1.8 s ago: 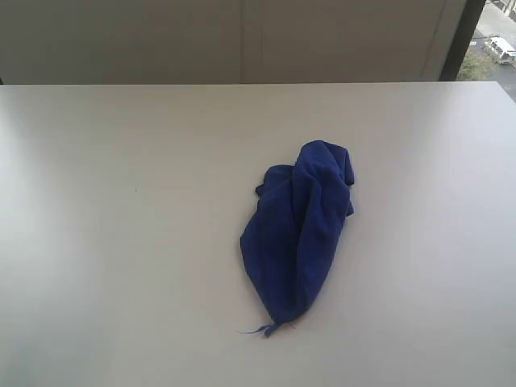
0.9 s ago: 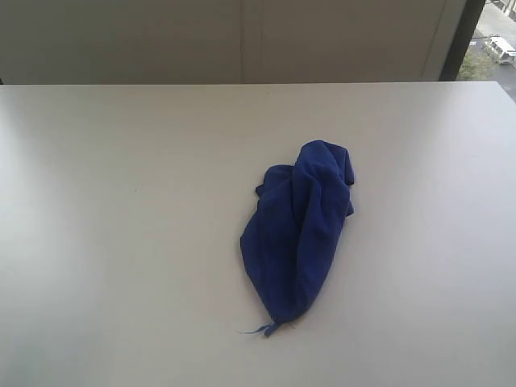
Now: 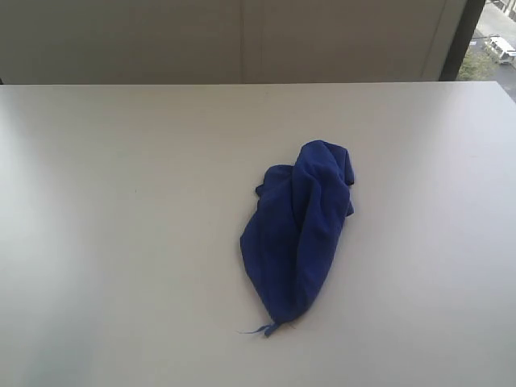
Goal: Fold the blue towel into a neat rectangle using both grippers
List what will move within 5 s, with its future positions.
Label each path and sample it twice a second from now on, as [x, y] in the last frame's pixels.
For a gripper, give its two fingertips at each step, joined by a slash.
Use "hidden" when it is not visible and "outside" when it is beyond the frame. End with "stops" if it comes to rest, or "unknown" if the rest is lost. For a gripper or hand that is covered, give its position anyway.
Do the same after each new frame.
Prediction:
robot's left gripper: outside outside outside [12, 290]/[15, 290] [210, 280]/[212, 280] [289, 318]/[291, 318] [266, 308]/[295, 305] [261, 274]/[290, 271] [259, 273]/[289, 270] [275, 301]/[303, 298] [285, 303]/[288, 302]

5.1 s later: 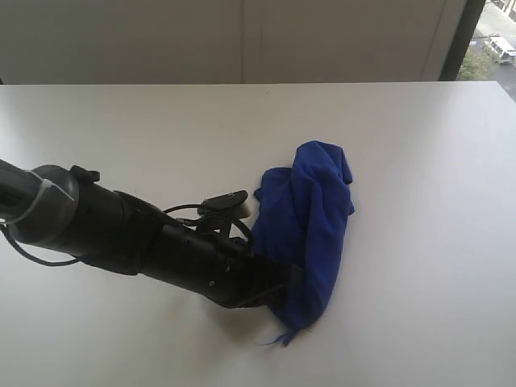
blue towel: [302, 232] [302, 232] [302, 232] [302, 232] [304, 224] [306, 196] [282, 205] [252, 224] [247, 251] [257, 282] [260, 289]
robot's left gripper: [285, 302]/[288, 302] [300, 270]/[303, 270] [299, 299]/[312, 341] [290, 304]/[298, 328] [312, 293]/[315, 300] [321, 215]/[324, 222] outside [220, 12]/[226, 19] [273, 154]/[280, 163] [272, 188]/[293, 220] [264, 239]/[284, 267]

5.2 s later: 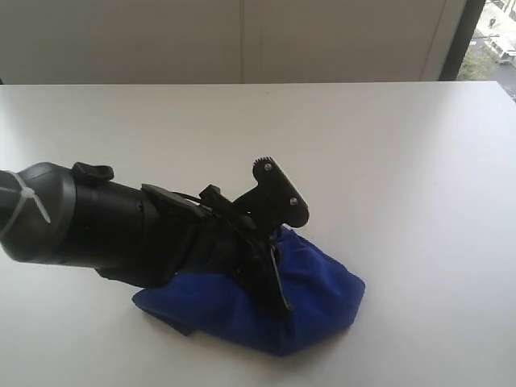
robot's left gripper: [272, 245]/[284, 260] [288, 213]/[290, 215] [214, 253]/[216, 254] [233, 257]/[258, 277] [248, 260]/[250, 262] [260, 226]/[268, 231] [247, 248]/[272, 265] [252, 252]/[273, 265] [257, 258]/[278, 270] [266, 261]/[268, 262] [267, 253]/[270, 254]

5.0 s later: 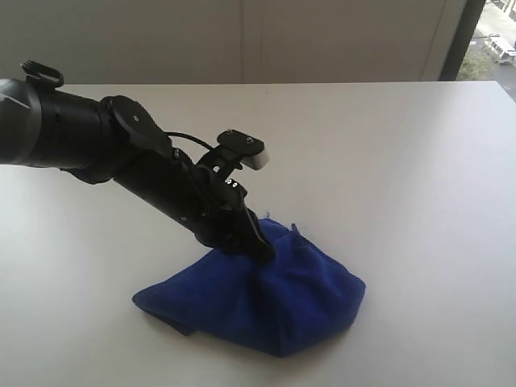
blue towel: [260, 289] [248, 276] [211, 247] [187, 233] [182, 242] [190, 247] [206, 250] [189, 250] [129, 240] [126, 249] [124, 253]
robot's left gripper: [267, 253]/[270, 254] [279, 152]/[282, 154] outside [80, 123]/[81, 127] [40, 151]/[41, 155] [39, 227]/[40, 231] [63, 249]/[65, 252] [31, 219]/[33, 222] outside outside outside
robot's right gripper: outside outside outside outside outside outside outside outside [468, 182]/[468, 182] [328, 210]/[328, 210] [290, 209]/[285, 184]

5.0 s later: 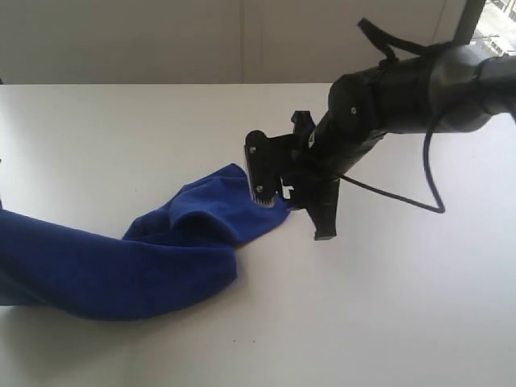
blue towel: [124, 253] [124, 256] [124, 256] [119, 258] [255, 148] [256, 136] [258, 123] [250, 173] [226, 250] [216, 258] [226, 259]
robot's right gripper: [290, 209]/[285, 184] [279, 223]/[275, 199] [274, 215]/[274, 211] [291, 146]/[291, 145] outside outside [507, 37]/[509, 36] [478, 128]/[480, 127] [484, 256]/[486, 255] [476, 285]/[511, 261] [456, 214]/[497, 194]

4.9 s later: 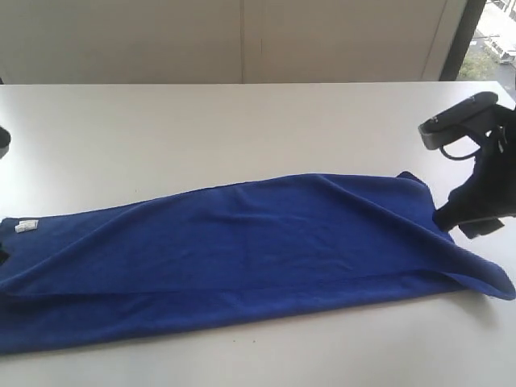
blue towel: [226, 259] [226, 259] [226, 254] [229, 250] stops
robot's left gripper: outside [16, 227]/[19, 229] [30, 221]/[33, 222] [35, 174]/[38, 176] [55, 241]/[57, 243] [59, 248]/[62, 249] [61, 243]/[64, 245] [63, 250]/[66, 251] [65, 269]/[68, 270] stops
robot's right gripper: [465, 231]/[506, 210] [443, 177]/[461, 170] [434, 177]/[447, 173] [404, 158]/[405, 158] [401, 175]/[402, 175] [397, 165]/[397, 165] [399, 175]/[399, 175] [399, 179]/[399, 179] [402, 174]/[402, 174] [399, 174]/[399, 174] [408, 168]/[408, 168]

